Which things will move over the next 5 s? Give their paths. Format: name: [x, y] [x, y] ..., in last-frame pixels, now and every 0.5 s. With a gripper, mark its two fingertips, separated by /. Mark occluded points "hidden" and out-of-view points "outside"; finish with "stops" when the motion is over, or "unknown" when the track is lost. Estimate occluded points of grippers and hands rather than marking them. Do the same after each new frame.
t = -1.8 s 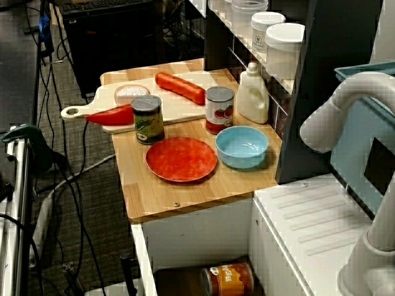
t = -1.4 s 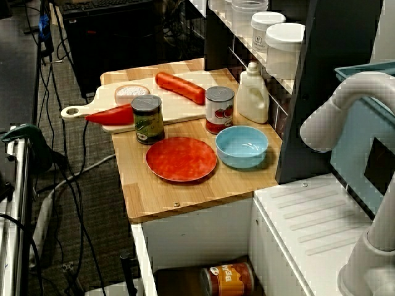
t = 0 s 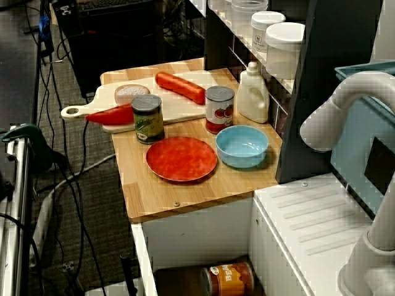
black robot gripper: [75, 36]/[77, 21] [97, 28]/[98, 14] [110, 27]/[111, 13] [110, 35]/[112, 21] [112, 37]/[113, 23] [114, 50]/[116, 35] [122, 73]/[124, 57] [129, 85]/[130, 69] [132, 92]/[133, 76] [132, 95]/[133, 79] [133, 98]/[134, 82]

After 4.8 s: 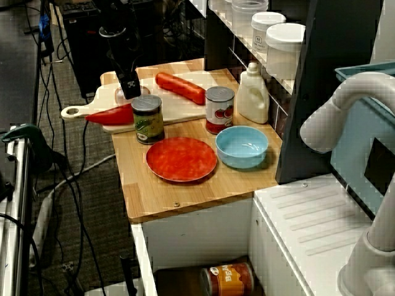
white and orange toy bread slice: [132, 94] [135, 92] [138, 91] [138, 89] [138, 88] [139, 86] [139, 76] [142, 67] [149, 61] [158, 58] [167, 56]
black robot gripper: [133, 97]/[134, 81] [134, 99]/[134, 83] [133, 99]/[135, 84] [134, 99]/[135, 84] [135, 99]/[135, 85] [135, 96]/[135, 83] [135, 85]/[136, 73] [137, 76]/[138, 64] [144, 70]/[145, 58] [153, 67]/[154, 56] [162, 65]/[163, 53]

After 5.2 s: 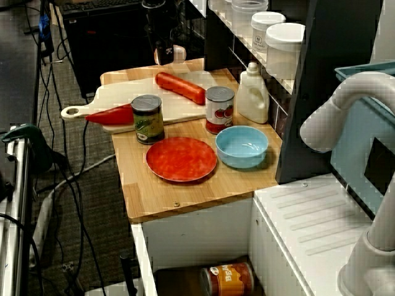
white and orange toy bread slice: [170, 55] [172, 57] [172, 59] [169, 62] [167, 65] stops
black robot gripper: [166, 64]/[167, 52] [168, 65]/[169, 54] [169, 66]/[170, 54] [169, 64]/[170, 52] [169, 62]/[171, 49] [169, 61]/[172, 47] [167, 57]/[172, 43] [161, 57]/[169, 43] [155, 59]/[165, 46] [153, 61]/[165, 48] [152, 65]/[165, 52]

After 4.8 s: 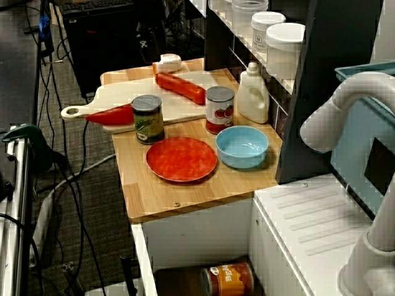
red toy sausage: [181, 88] [181, 88] [181, 88] [181, 88] [181, 88] [181, 88] [182, 88] [182, 87] [181, 81] [175, 70] [166, 61]
black robot gripper: [152, 62]/[165, 50] [151, 68]/[163, 54] [154, 77]/[164, 62] [160, 78]/[171, 62] [168, 82]/[179, 64] [173, 89]/[183, 70] [175, 94]/[185, 76] [176, 95]/[185, 78] [175, 89]/[181, 78] [170, 78]/[176, 66] [160, 68]/[166, 56]

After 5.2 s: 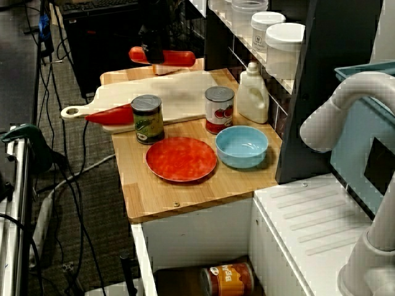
red toy sausage: [162, 57] [145, 57] [130, 59] [124, 66] [127, 79] [143, 82] [167, 78] [189, 74] [190, 80] [192, 97] [200, 111]
black robot gripper: [156, 64]/[162, 52] [137, 63]/[144, 52] [122, 66]/[129, 54] [115, 74]/[123, 61] [118, 87]/[128, 72] [133, 91]/[144, 75] [158, 87]/[168, 72] [181, 83]/[189, 69] [182, 90]/[190, 76] [184, 106]/[192, 92] [192, 121]/[199, 106]

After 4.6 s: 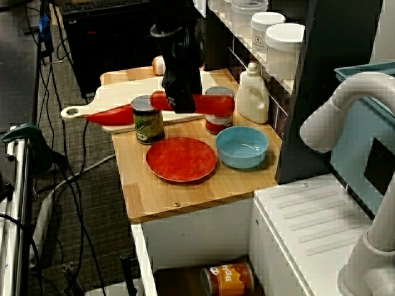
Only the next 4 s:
red toy sausage: [193, 103] [201, 113] [211, 117] [217, 118] [219, 124] [223, 136] [228, 136] stops
black robot gripper: [185, 113]/[193, 98] [194, 124]/[201, 108] [204, 128]/[211, 113] [211, 129]/[217, 113] [213, 134]/[219, 119] [212, 139]/[221, 116] [205, 134]/[215, 110] [187, 112]/[197, 90] [177, 98]/[186, 78]

